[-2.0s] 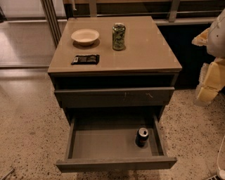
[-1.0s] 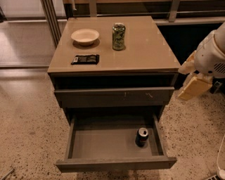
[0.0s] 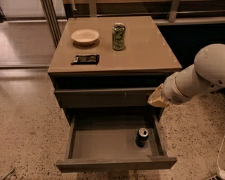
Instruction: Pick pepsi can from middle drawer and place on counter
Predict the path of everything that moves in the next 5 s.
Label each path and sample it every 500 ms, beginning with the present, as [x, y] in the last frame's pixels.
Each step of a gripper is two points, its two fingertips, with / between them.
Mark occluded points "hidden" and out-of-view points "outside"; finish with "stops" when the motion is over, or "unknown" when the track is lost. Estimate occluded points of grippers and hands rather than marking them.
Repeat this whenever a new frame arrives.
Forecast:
robot gripper: [148, 102]/[150, 97] [156, 113]/[158, 108] [165, 123]/[166, 119] [164, 130]/[166, 126] [165, 132]/[166, 128] [162, 139]/[164, 134] [157, 143]/[158, 140] [155, 153]/[157, 134] [154, 162]/[157, 129] [150, 159]/[154, 127] [155, 162]/[158, 129]

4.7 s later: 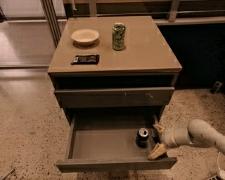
robot gripper: [149, 158]/[153, 126] [158, 165]/[160, 131] [162, 167]/[164, 133] [162, 168]/[165, 133] [160, 167]/[165, 132] [156, 162]/[164, 125] [154, 156]/[164, 120] [153, 156]/[163, 120] [151, 155]/[162, 120] [146, 152]/[156, 119] [141, 150]/[149, 119]

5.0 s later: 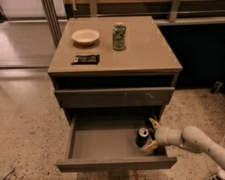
dark blue pepsi can: [142, 137] [142, 137] [142, 137] [141, 138] [140, 135] [140, 130] [140, 123] [141, 115] [146, 98] [150, 76] [149, 75]
robot gripper: [141, 150]/[149, 119] [138, 149]/[143, 123] [136, 145]/[139, 127] [135, 143]/[139, 128] [134, 140]/[138, 125] [134, 136]/[137, 120] [134, 129]/[137, 113] [134, 120]/[138, 105] [138, 103]/[142, 88] [141, 81]/[146, 65] [140, 79]/[146, 63]

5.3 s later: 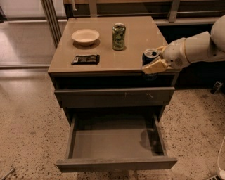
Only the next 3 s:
dark blue pepsi can: [150, 65] [155, 49] [160, 43] [158, 43] [156, 43] [155, 44] [154, 47]
robot gripper: [142, 69]/[147, 53] [145, 53]/[152, 38] [149, 46]/[157, 33] [148, 45]/[155, 33] [146, 45]/[153, 34] [145, 45]/[152, 35] [144, 47]/[151, 37]

